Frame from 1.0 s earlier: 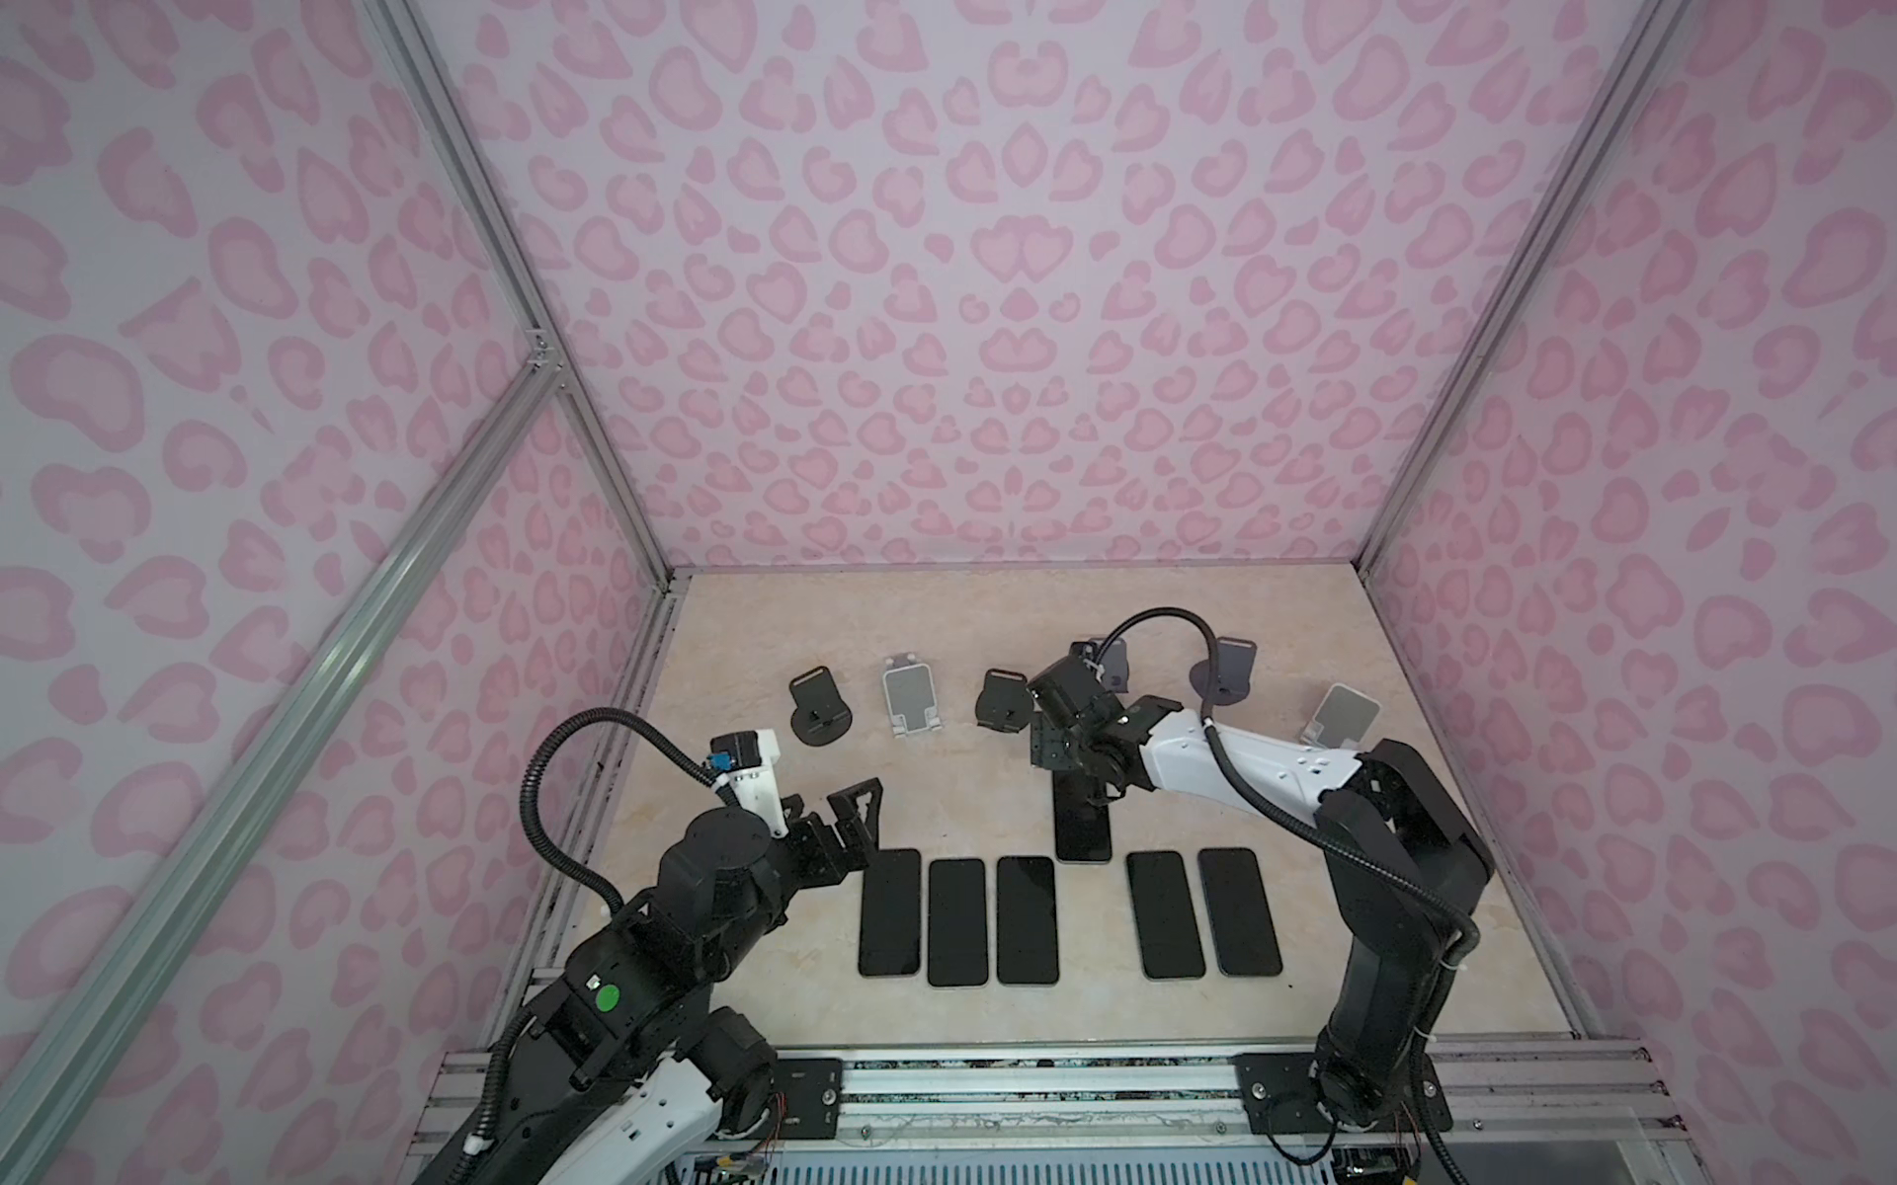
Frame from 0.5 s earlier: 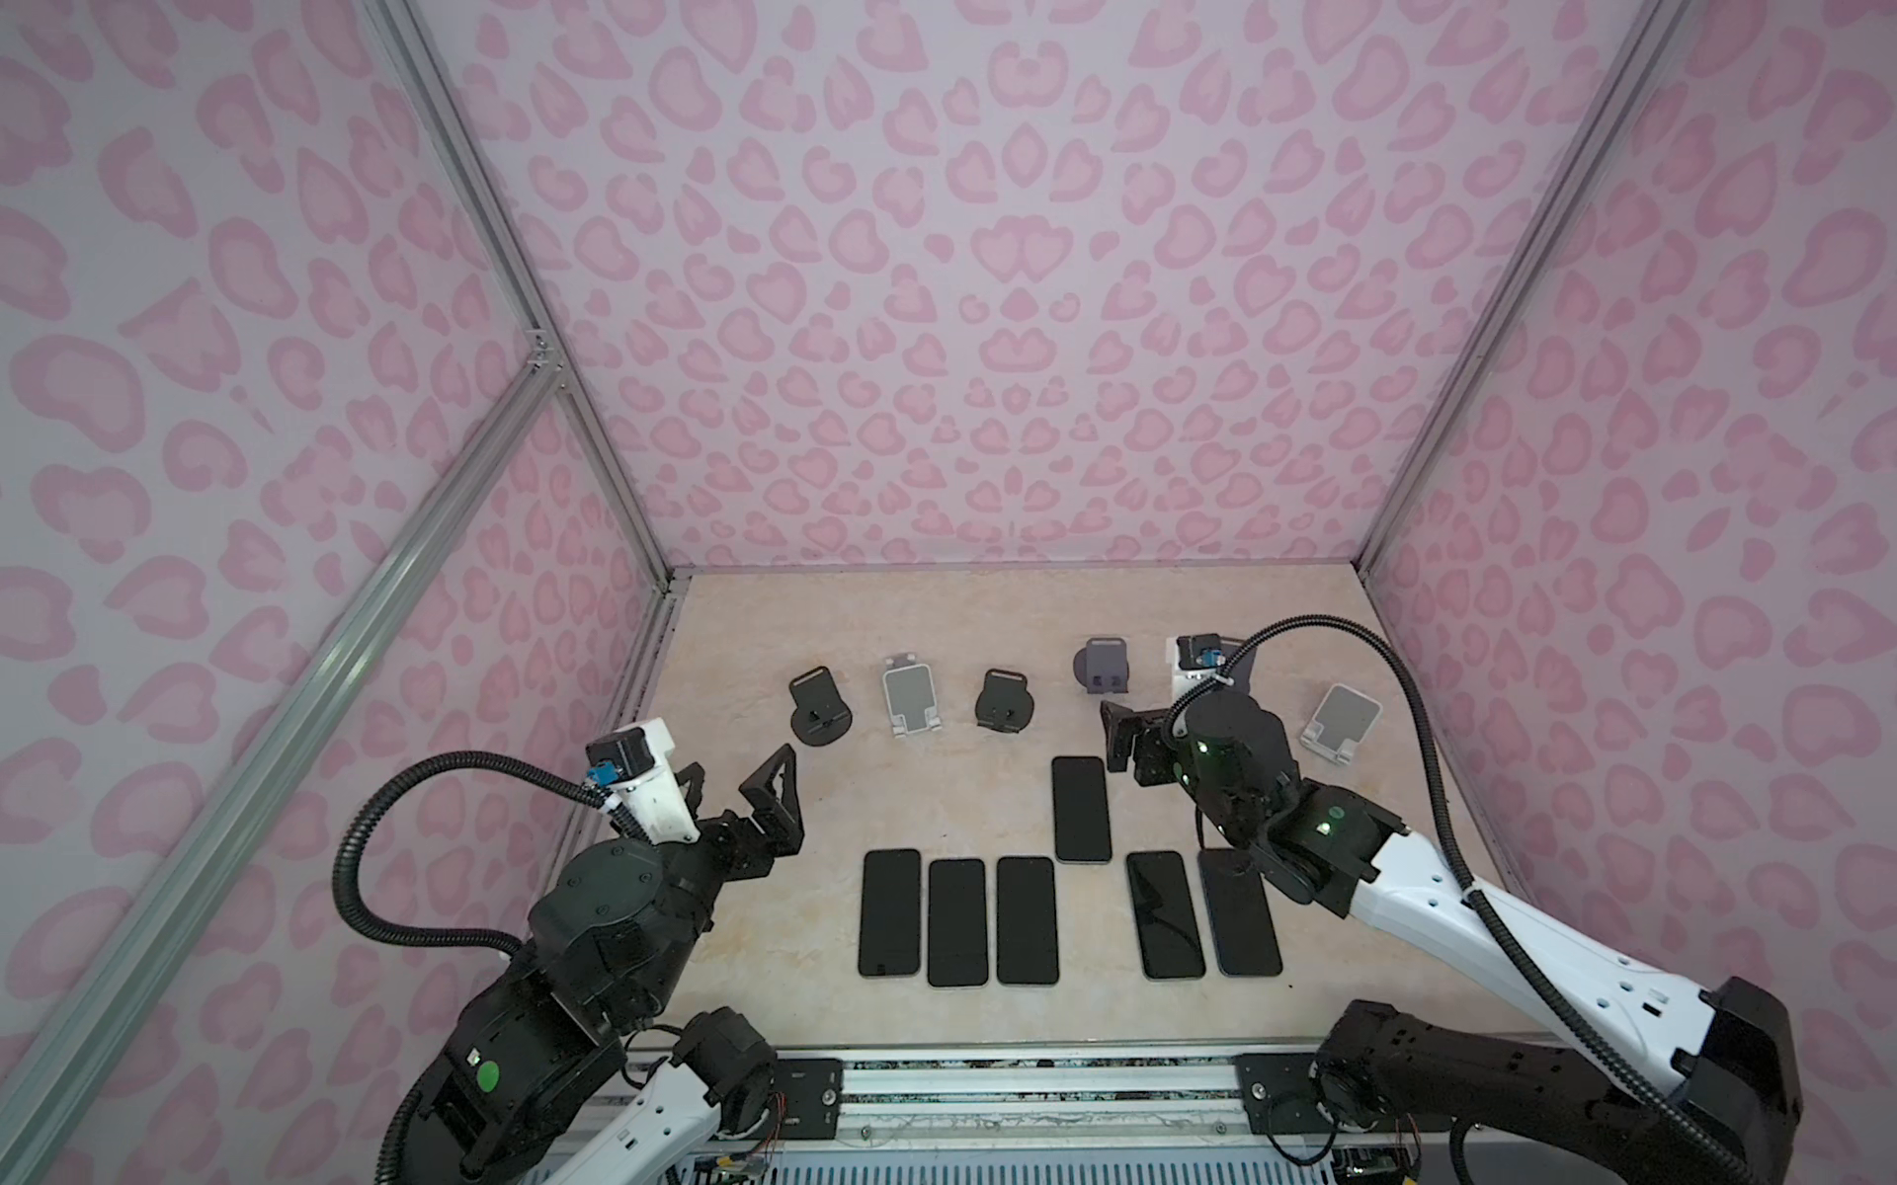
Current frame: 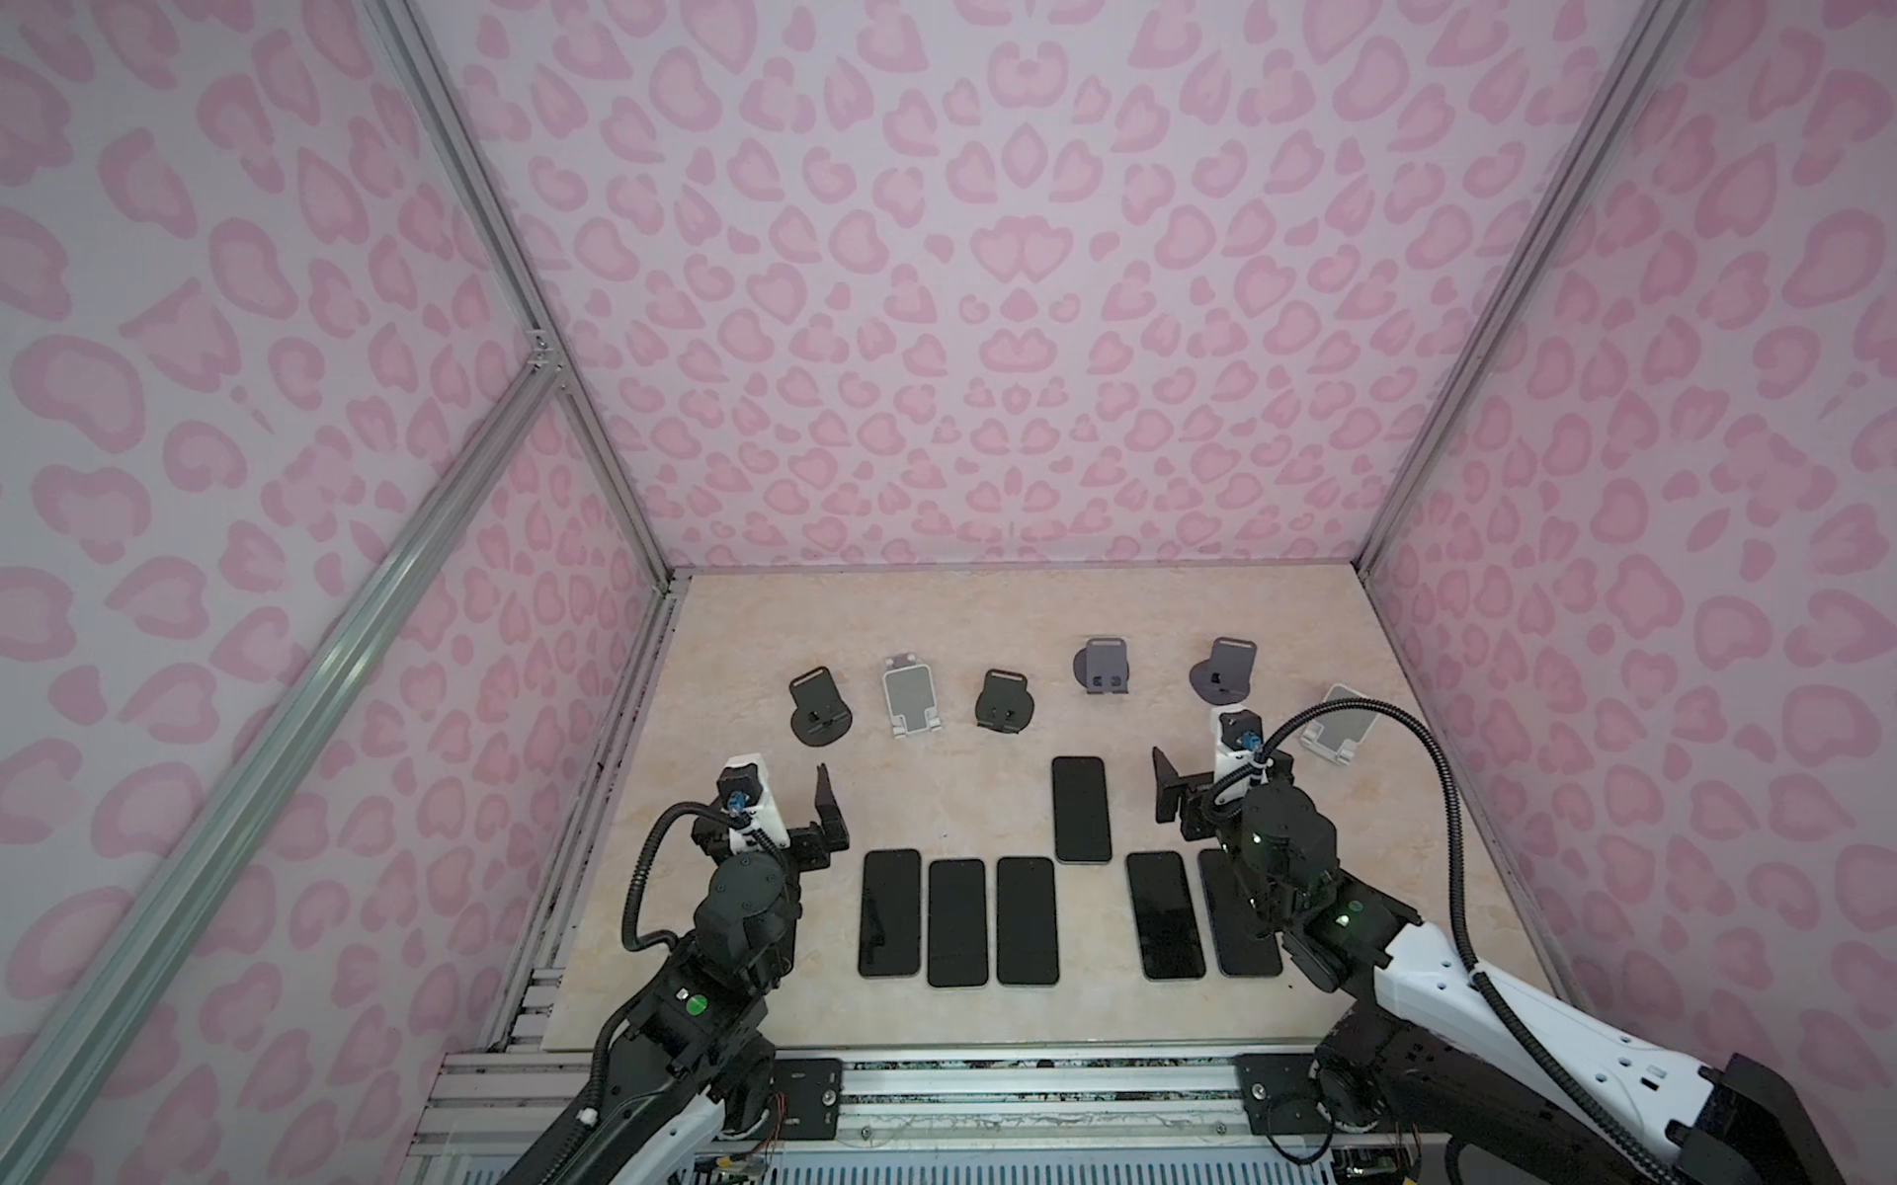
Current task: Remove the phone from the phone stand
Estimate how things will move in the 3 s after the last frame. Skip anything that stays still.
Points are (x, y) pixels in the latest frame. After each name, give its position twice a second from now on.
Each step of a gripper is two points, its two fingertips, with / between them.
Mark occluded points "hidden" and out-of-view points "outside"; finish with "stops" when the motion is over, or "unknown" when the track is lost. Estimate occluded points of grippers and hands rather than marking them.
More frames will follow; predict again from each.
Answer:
robot's left gripper: (736, 779)/(822, 766) (692, 785)/(772, 764) (701, 730)/(777, 711) stops
robot's right gripper: (1154, 751)/(1235, 737) (1165, 766)/(1243, 748) (1214, 772)/(1299, 758) (1247, 730)/(1334, 725) (1222, 771)/(1299, 764) (1255, 711)/(1334, 720) (1252, 713)/(1330, 722)

